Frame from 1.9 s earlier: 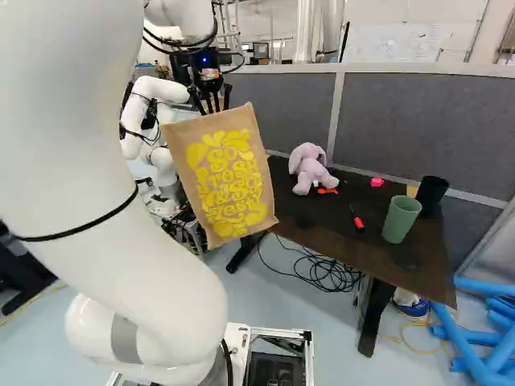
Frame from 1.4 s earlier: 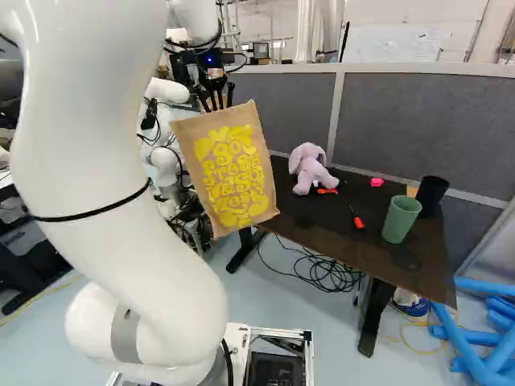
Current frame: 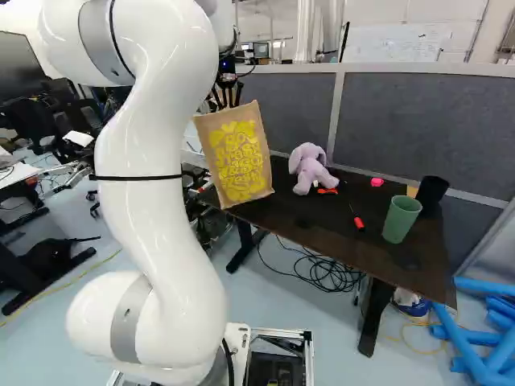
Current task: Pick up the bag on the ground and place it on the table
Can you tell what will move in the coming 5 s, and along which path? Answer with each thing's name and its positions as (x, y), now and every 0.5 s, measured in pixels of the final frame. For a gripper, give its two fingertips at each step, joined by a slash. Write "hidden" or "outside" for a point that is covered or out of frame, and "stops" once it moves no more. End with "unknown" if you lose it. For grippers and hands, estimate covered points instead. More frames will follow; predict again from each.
brown paper bag with yellow print: (235, 153) (238, 158) (247, 162) (254, 166) (255, 170) stops
black gripper with orange fingertips: (228, 118)/(232, 117) (233, 125)/(237, 124) (242, 132)/(246, 132) (249, 137)/(253, 137) (251, 141)/(255, 141) (243, 142)/(265, 142) (232, 138)/(271, 137) (228, 130)/(270, 131) (229, 121)/(273, 123) (229, 115)/(273, 117) (229, 113)/(272, 114)

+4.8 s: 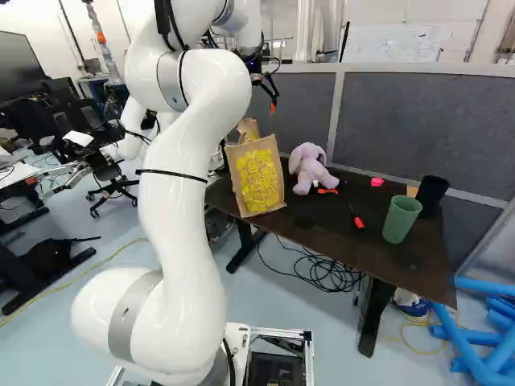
brown paper bag with yellow print: (256, 173) (256, 172) (256, 169) (259, 162) (261, 155) (263, 148) (264, 145) (265, 143) stops

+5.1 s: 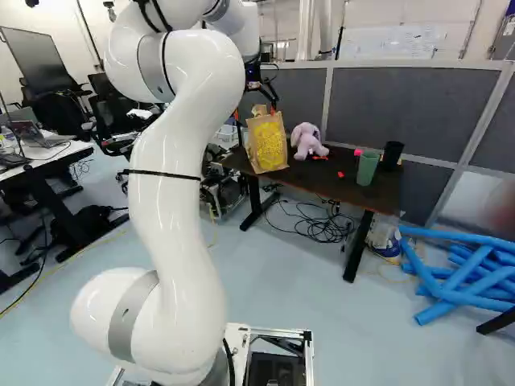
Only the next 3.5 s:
black gripper with orange fingertips: (233, 121)/(273, 117) (237, 126)/(273, 121) (237, 130)/(272, 126) (233, 139)/(271, 135) (228, 154)/(267, 150) (223, 170)/(264, 164) (218, 184)/(260, 179) (213, 197)/(257, 191)

